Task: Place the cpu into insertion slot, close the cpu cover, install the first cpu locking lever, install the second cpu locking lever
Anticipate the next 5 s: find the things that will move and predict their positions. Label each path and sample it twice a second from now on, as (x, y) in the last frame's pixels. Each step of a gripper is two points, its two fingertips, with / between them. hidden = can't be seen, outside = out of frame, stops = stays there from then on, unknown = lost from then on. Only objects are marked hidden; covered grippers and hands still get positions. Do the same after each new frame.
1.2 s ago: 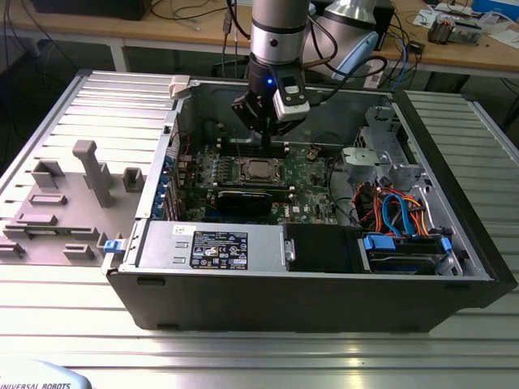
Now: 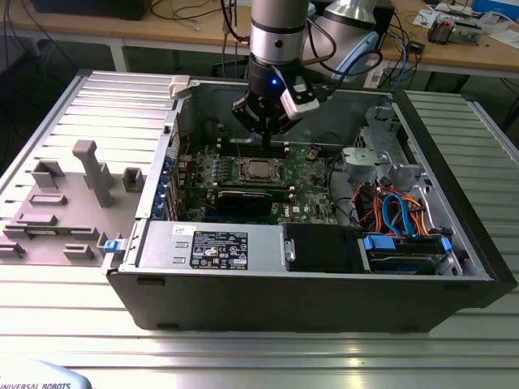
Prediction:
gripper: (265, 149)/(264, 149) (261, 149)/(260, 149) (256, 149)/(256, 149) (253, 149)/(253, 149) (252, 149)/(252, 149) (251, 148)/(251, 148) stops

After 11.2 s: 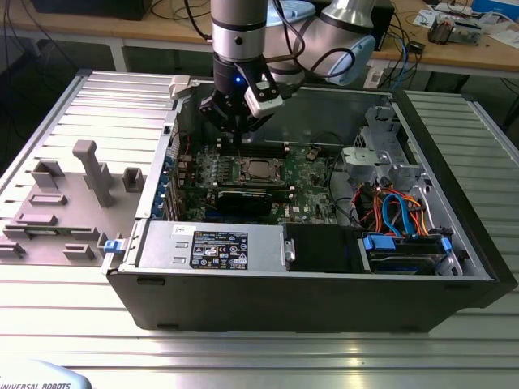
metal cpu locking lever: (237, 145) (237, 145) (237, 145) (237, 145) (237, 145) (238, 145) (242, 144) (249, 147) (256, 152) stops
gripper: (237, 148)/(237, 148) (232, 148)/(231, 148) (227, 146)/(227, 146) (227, 142)/(227, 142) (228, 139)/(228, 139) (231, 139)/(231, 139) (237, 139)/(237, 139) (244, 139)/(244, 139) stops

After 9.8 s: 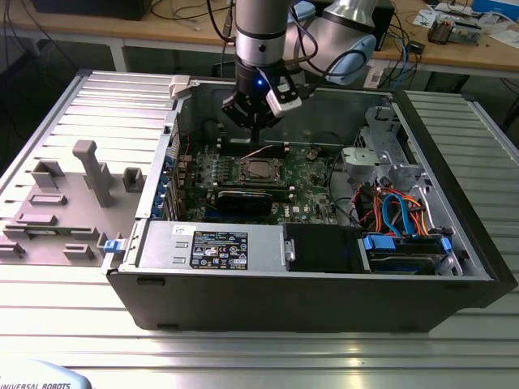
gripper: (254, 142)/(254, 142) (256, 145)/(255, 145) (257, 147)/(257, 147) (258, 146)/(258, 146) (260, 146)/(260, 146) (261, 147)/(261, 147) (263, 148)/(262, 148) (265, 149)/(264, 149) (267, 156)/(267, 156) stops

